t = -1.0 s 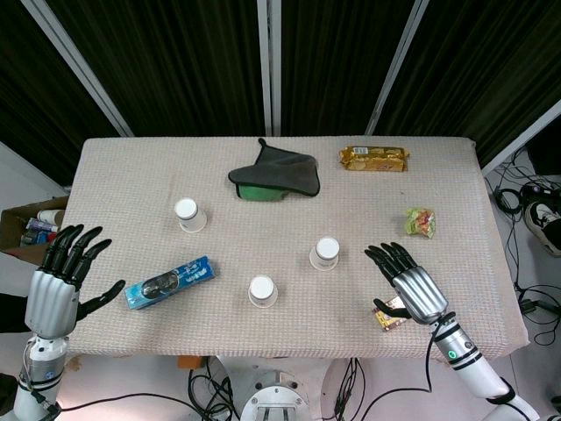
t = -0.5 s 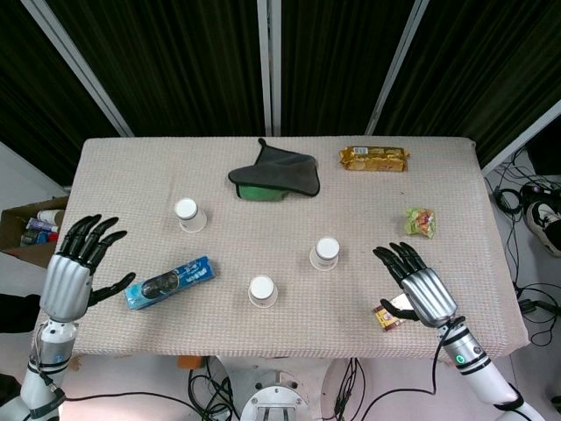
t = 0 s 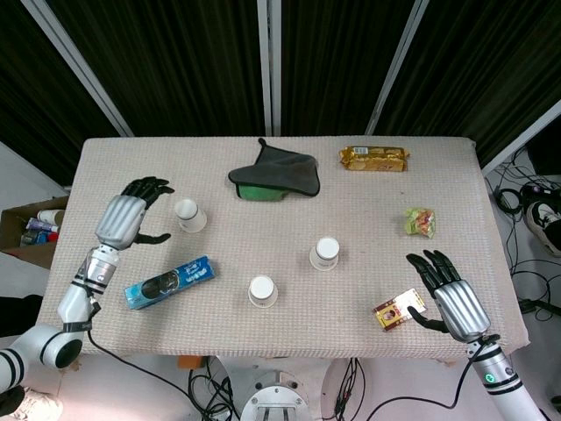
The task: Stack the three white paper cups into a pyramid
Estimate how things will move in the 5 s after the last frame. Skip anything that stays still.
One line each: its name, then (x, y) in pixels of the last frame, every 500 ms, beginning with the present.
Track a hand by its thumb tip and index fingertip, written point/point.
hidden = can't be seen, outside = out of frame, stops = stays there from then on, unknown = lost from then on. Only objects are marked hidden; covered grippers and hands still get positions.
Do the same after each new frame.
white paper cup: (190, 215) (190, 215) (191, 212) (219, 227) (247, 244) (251, 248) stops
white paper cup: (325, 253) (325, 253) (325, 253) (325, 253) (325, 253) (325, 253) (325, 253) (325, 253) (324, 253) (309, 248) (280, 246)
left robot hand: (170, 235)/(174, 190) (184, 223)/(190, 179) (186, 220)/(190, 191) (213, 234)/(219, 209) (241, 251)/(251, 226) (235, 257)/(251, 218) (196, 258)/(210, 208) (144, 268)/(148, 214) (137, 269)/(139, 214) (129, 270)/(128, 215) (124, 273)/(123, 218)
right robot hand: (408, 308)/(407, 256) (412, 303)/(413, 253) (415, 302)/(418, 251) (418, 300)/(422, 249) (423, 303)/(428, 252) (416, 303)/(419, 249) (385, 289)/(379, 238) (343, 266)/(327, 223) (332, 261)/(318, 233) (316, 256)/(302, 231) (287, 252)/(273, 228)

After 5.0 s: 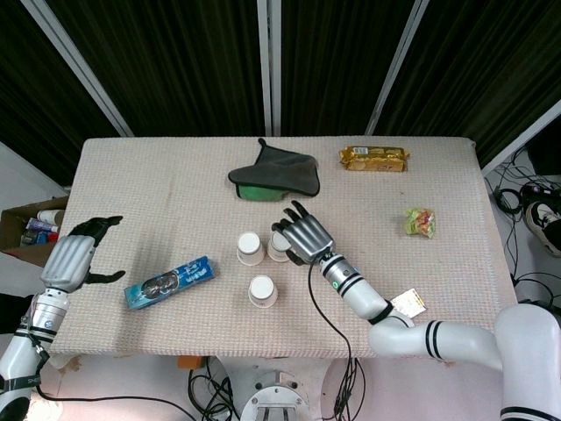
white paper cup: (262, 291) (262, 291) (262, 291) (262, 291) (262, 291) (262, 291) (261, 288) (254, 269) (255, 243) stops
left robot hand: (124, 273)/(123, 218) (124, 275)/(122, 219) (124, 275)/(123, 220) (126, 275)/(124, 221) (131, 276)/(131, 222) (129, 278)/(128, 224) (128, 279)/(127, 225) (127, 280)/(126, 225) stops
right robot hand: (287, 252)/(273, 228) (279, 255)/(264, 232) (279, 258)/(264, 235) (287, 260)/(264, 222) (297, 296)/(261, 260) (272, 299)/(242, 279) (267, 294)/(245, 279) (262, 275)/(242, 257) (264, 249)/(245, 225) stops

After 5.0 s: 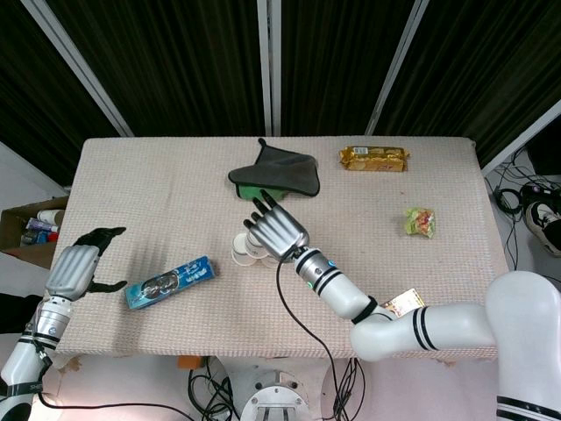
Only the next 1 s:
right robot hand: (265, 246)/(245, 223) (266, 246)/(240, 219) (282, 246)/(253, 206)

